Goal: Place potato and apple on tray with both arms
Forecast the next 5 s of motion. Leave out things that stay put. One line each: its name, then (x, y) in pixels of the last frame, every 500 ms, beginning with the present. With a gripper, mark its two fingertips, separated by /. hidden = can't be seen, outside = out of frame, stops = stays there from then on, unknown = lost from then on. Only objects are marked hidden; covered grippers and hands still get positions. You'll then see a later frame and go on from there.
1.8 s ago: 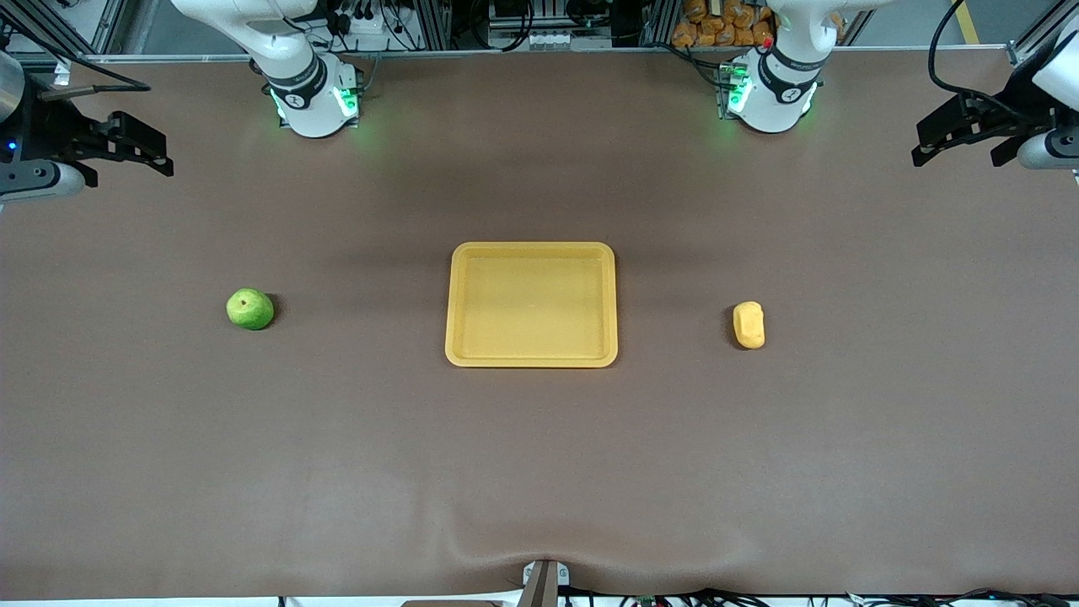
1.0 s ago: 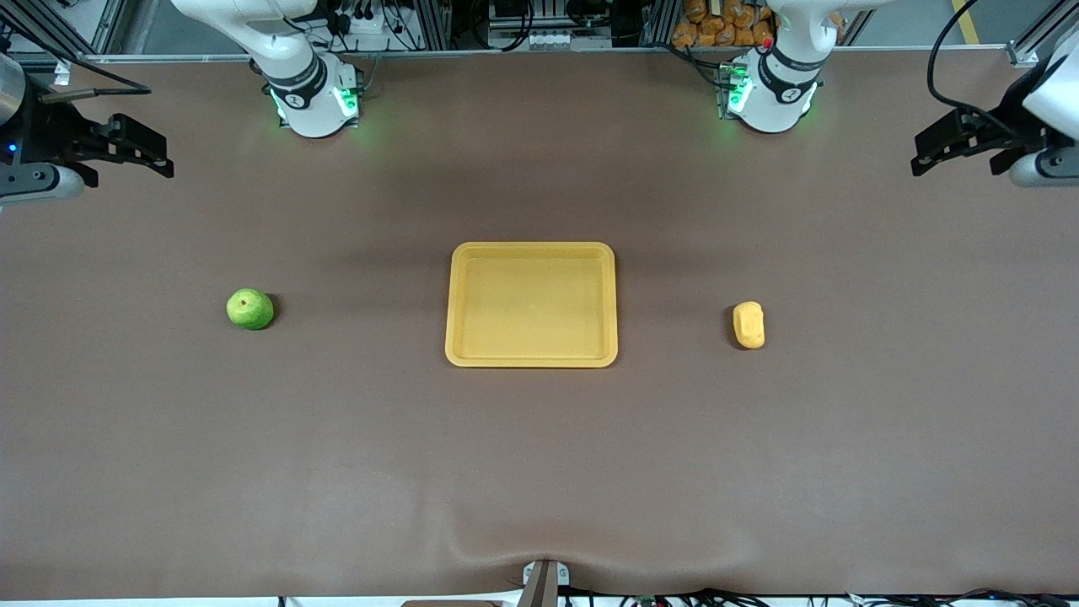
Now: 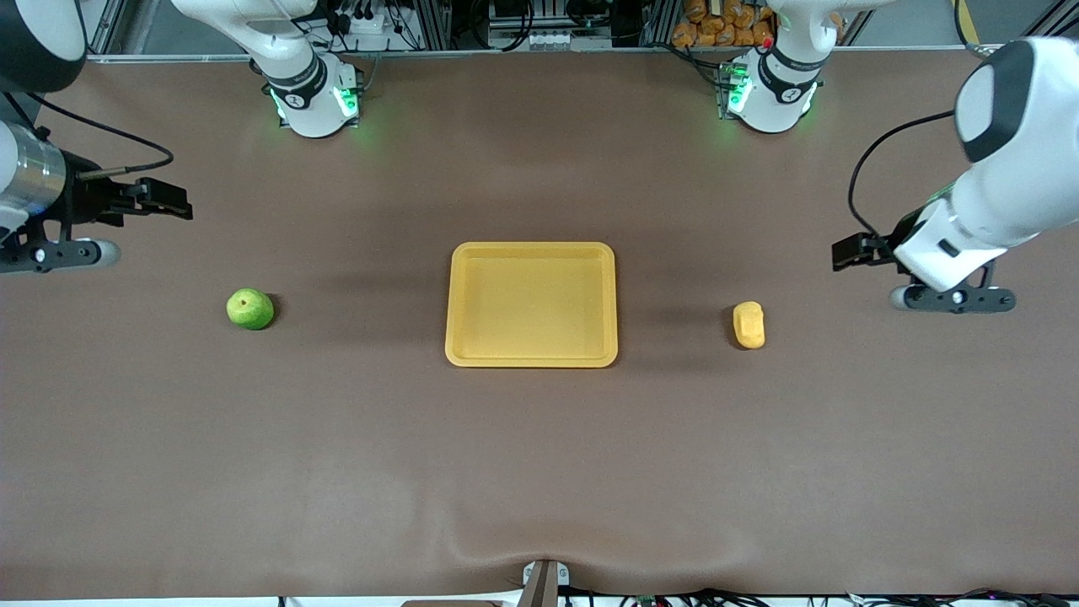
green apple: (250, 309) (250, 309) (250, 309) (250, 309) (250, 309) (250, 309) (250, 309) (245, 305) (236, 294) (256, 283) (276, 273)
yellow potato: (749, 324) (749, 324) (749, 324) (749, 324) (749, 324) (749, 324) (749, 324) (749, 324) (744, 323) (714, 320) (683, 318)
robot's left gripper: (841, 270)/(902, 271) (793, 297)/(847, 300) (763, 313)/(812, 317) (738, 323)/(784, 324) (739, 329)/(783, 326) (734, 330)/(773, 327) (738, 331)/(772, 327) (740, 331)/(768, 328) (743, 331)/(764, 328) (733, 327)/(755, 326) (700, 326)/(723, 326)
robot's right gripper: (126, 219)/(189, 212) (153, 255)/(210, 252) (162, 298)/(215, 297) (187, 309)/(235, 310) (206, 313)/(251, 315) (215, 309)/(259, 312) (222, 312)/(265, 314) (230, 310)/(267, 312) (212, 296)/(252, 298) (204, 284)/(246, 284) (240, 275)/(283, 274)

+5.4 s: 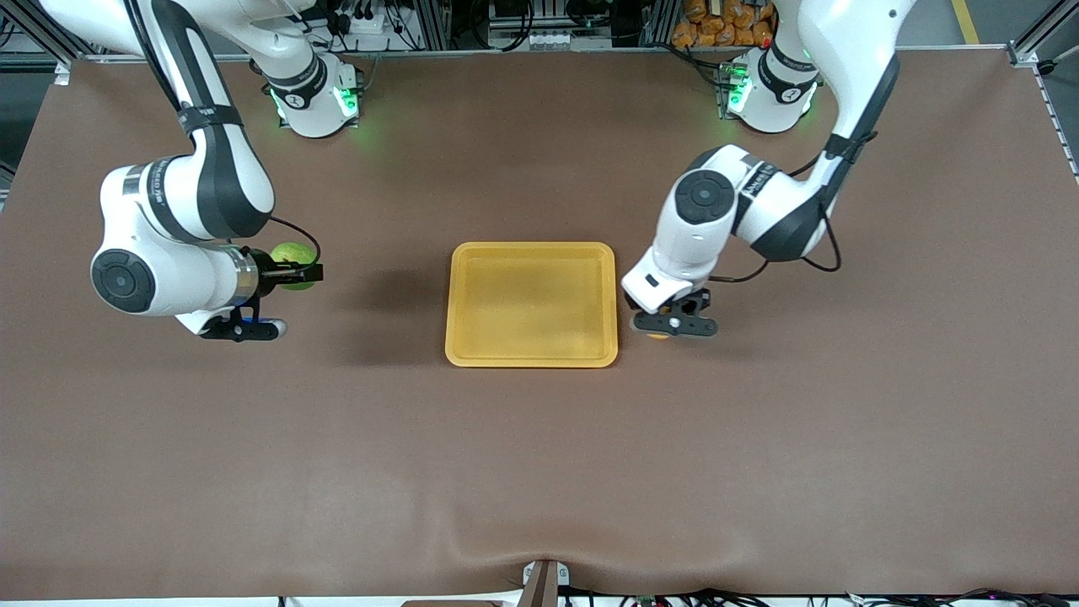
green apple: (293, 265) (327, 260) (367, 260) (430, 254) (454, 262) (474, 271) (484, 281) (486, 287) (488, 293) stops
yellow potato: (658, 315) (608, 308) (595, 307) stops
robot's left gripper: (649, 318)/(672, 320) (600, 314)/(623, 316) (587, 313)/(609, 312) (585, 311)/(605, 310) (579, 308)/(606, 307) (577, 313)/(622, 309) (633, 317)/(684, 309) (710, 311)/(768, 300) (792, 293)/(857, 281) (873, 265)/(942, 251) (914, 233)/(990, 224)
robot's right gripper: (276, 271)/(318, 271) (310, 265)/(352, 267) (354, 263)/(396, 269) (413, 255)/(453, 263) (440, 261)/(478, 271) (460, 270)/(497, 282) (468, 282)/(503, 294) (469, 290)/(504, 302) (470, 292)/(508, 306) (465, 286)/(505, 301) (441, 280)/(485, 298)

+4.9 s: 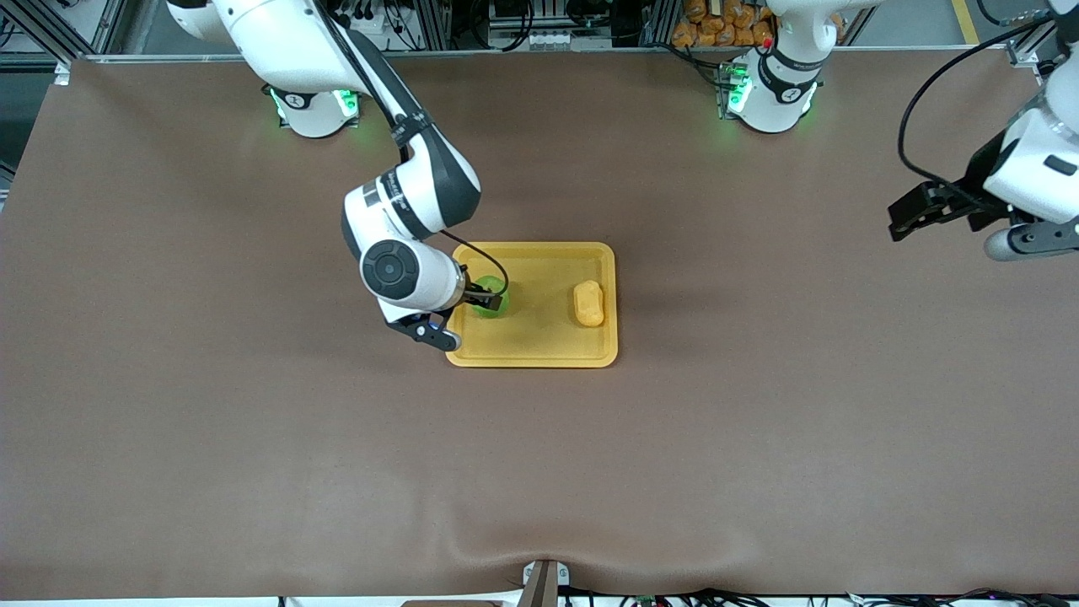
robot's left gripper: (902, 239)/(976, 228) (919, 226)/(995, 216) (934, 191)/(1014, 182) (914, 169)/(990, 162) stops
robot's right gripper: (448, 281)/(490, 298) (415, 280)/(459, 300) (341, 268)/(388, 291) (266, 256)/(317, 274) (203, 231)/(257, 244) (147, 202)/(204, 209) (106, 170)/(164, 175) (98, 152)/(161, 155) (91, 173)/(155, 175) (75, 187)/(146, 185) (72, 190)/(145, 185)

